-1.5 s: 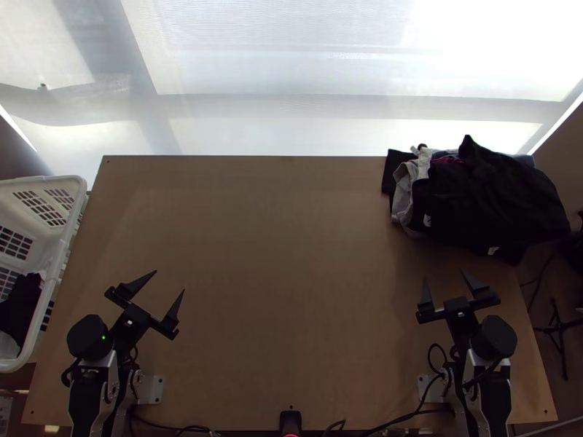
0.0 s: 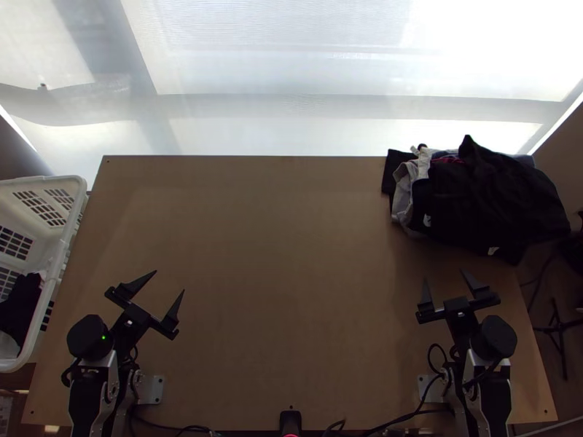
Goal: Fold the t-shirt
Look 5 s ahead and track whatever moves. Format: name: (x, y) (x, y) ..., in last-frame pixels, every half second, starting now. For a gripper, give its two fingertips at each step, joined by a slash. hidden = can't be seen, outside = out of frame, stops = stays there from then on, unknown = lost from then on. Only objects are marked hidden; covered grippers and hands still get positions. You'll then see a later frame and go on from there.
robot's left gripper: (163, 276)/(190, 297) (163, 276)/(190, 297) (176, 280)/(200, 304) (191, 287)/(211, 315) (171, 267)/(199, 289) (85, 223)/(124, 226) outside/(32, 245) outside/(10, 270) outside/(9, 286) outside/(25, 302) (19, 314)/(31, 313)
robot's right gripper: (421, 278)/(458, 266) (411, 281)/(446, 266) (406, 284)/(440, 267) (406, 285)/(439, 269) (419, 275)/(456, 263) (446, 245)/(491, 236) (458, 197)/(507, 187) (438, 188)/(485, 180) (426, 184)/(470, 175) (421, 185)/(463, 175) (414, 184)/(456, 173)

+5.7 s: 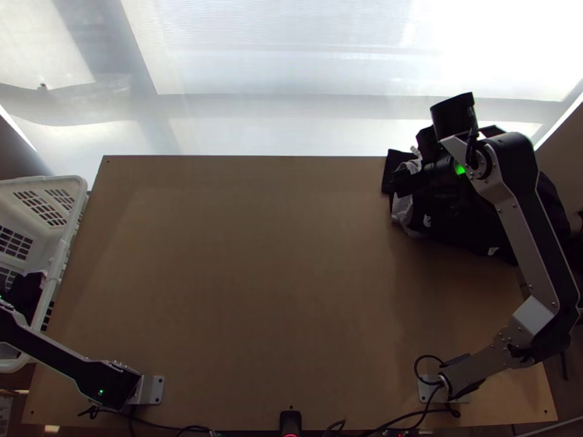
black t-shirt: (18, 305) (18, 280) (28, 251) (38, 222) (118, 242) (207, 268) (273, 284) stops
robot's left gripper: (18, 309)/(18, 309) (4, 270)/(4, 270) outside (10, 199)/(10, 199) (121, 214)/(121, 214) (245, 236)/(245, 236) (331, 242)/(346, 278) (243, 208)/(263, 237) (129, 209)/(157, 228) (74, 233)/(113, 244) (46, 263)/(91, 266)
robot's right gripper: (396, 183)/(435, 169) (395, 176)/(434, 162) (393, 174)/(433, 159) (399, 175)/(440, 160) (419, 190)/(461, 178) (460, 217)/(506, 212) (482, 238)/(530, 240) (449, 243)/(491, 241) (364, 265)/(395, 245) (277, 290)/(299, 259) (231, 313)/(247, 280)

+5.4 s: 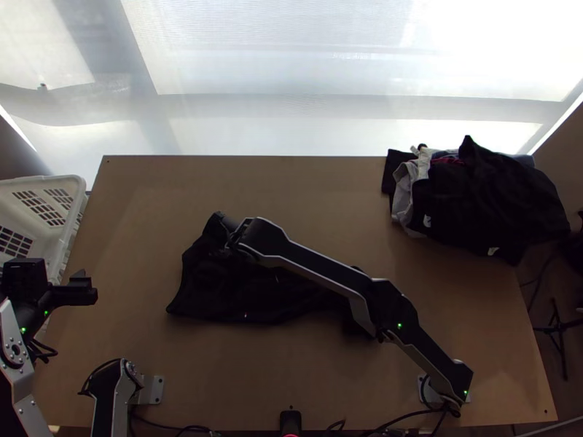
black t-shirt: (270, 281) (270, 281) (270, 280) (309, 267) (357, 263) (390, 273) (392, 277) (392, 277) (392, 277) (386, 278) (371, 280)
robot's left gripper: (43, 271)/(89, 271) (44, 271)/(89, 272) (45, 270)/(90, 270) (80, 244)/(119, 251) (154, 211)/(185, 228) (205, 210)/(229, 233) (294, 241)/(309, 272) (360, 301)/(366, 337) (371, 315)/(377, 348) (361, 327)/(361, 327) (279, 296)/(279, 296)
robot's right gripper: (226, 300)/(239, 276) (229, 292)/(238, 275) (226, 276)/(226, 276) (317, 239)/(317, 239) (446, 261)/(446, 261) (484, 321)/(493, 320) (485, 301)/(524, 299) (485, 282)/(525, 280) (491, 264)/(533, 263) (481, 264)/(522, 261) (439, 271)/(476, 264)

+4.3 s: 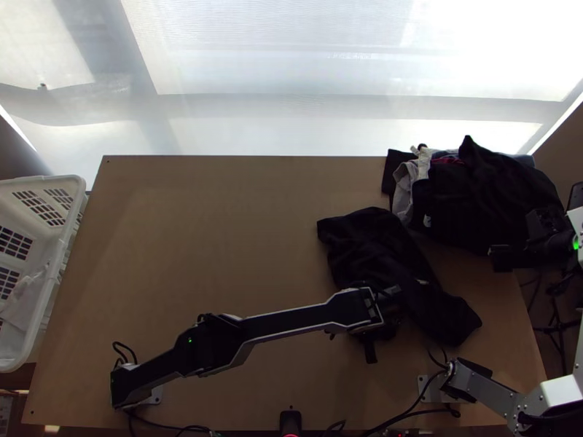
black t-shirt: (392, 277) (377, 279) (349, 281) (300, 284) (281, 285) (281, 285) (281, 285) (278, 277) (286, 259) (296, 247) (299, 243)
robot's left gripper: (368, 330)/(369, 334) (325, 313)/(325, 313) (218, 270)/(218, 270) (160, 235)/(165, 250) (162, 235)/(176, 264) (172, 269)/(187, 299) (174, 301)/(189, 330) (181, 318)/(194, 349) (195, 303)/(206, 335) (193, 276)/(208, 304) (149, 199)/(174, 221)
robot's right gripper: (488, 262)/(530, 261) (454, 270)/(492, 265) (424, 275)/(459, 266) (402, 282)/(434, 271) (355, 312)/(378, 289) (331, 319)/(350, 295) (329, 307)/(329, 305) (342, 247)/(343, 247) (389, 197)/(390, 197) (401, 184)/(401, 183) (397, 186)/(398, 186)

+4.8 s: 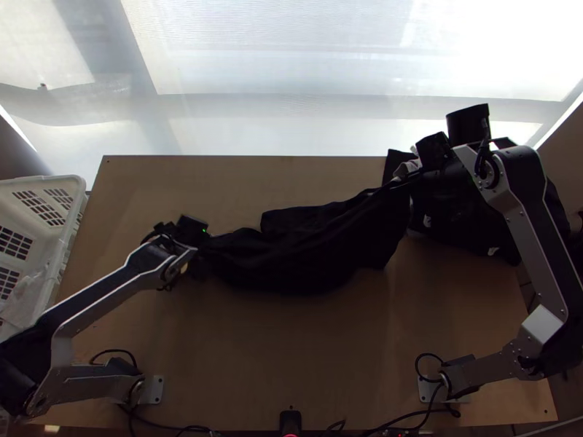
black t-shirt: (301, 243) (296, 242) (293, 241) (293, 242) (290, 241) (286, 241) (283, 244) stops
robot's left gripper: (175, 234)/(194, 258) (145, 184)/(173, 208) (190, 235)/(206, 263) (216, 254)/(221, 261) (204, 245)/(204, 245) (164, 247)/(164, 247) (192, 212)/(192, 212) (176, 186)/(197, 209) (158, 188)/(178, 216) (215, 204)/(230, 232) (223, 214)/(230, 228)
robot's right gripper: (398, 184)/(399, 184) (395, 194)/(395, 193) (393, 198)/(394, 198) (395, 199)/(396, 198) (401, 201)/(401, 201) (402, 211)/(403, 211) (394, 221)/(395, 221) (385, 227)/(386, 227) (383, 229)/(384, 229) (386, 230)/(386, 230) (391, 227)/(391, 227)

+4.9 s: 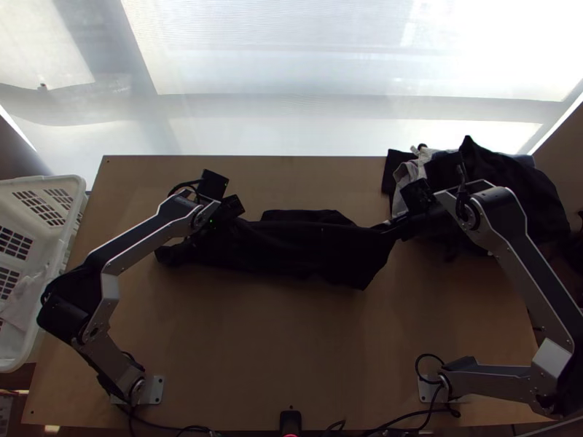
black t-shirt: (286, 248) (275, 248) (264, 249) (256, 247) (254, 242) stops
robot's left gripper: (223, 210)/(234, 234) (200, 191)/(201, 192) (128, 196)/(129, 197) (150, 206)/(151, 206) (154, 188)/(168, 198) (142, 183)/(166, 202) (151, 219)/(170, 243) (165, 229)/(180, 256) (158, 228)/(171, 254) (166, 228)/(177, 254) (168, 231)/(177, 257)
robot's right gripper: (389, 228)/(390, 228) (396, 231)/(396, 231) (402, 239)/(402, 239) (384, 236)/(384, 236) (369, 213)/(387, 210) (360, 232)/(386, 223) (353, 253)/(374, 244) (343, 251)/(363, 241) (343, 249)/(358, 242) (344, 248)/(352, 244) (346, 246)/(350, 244)

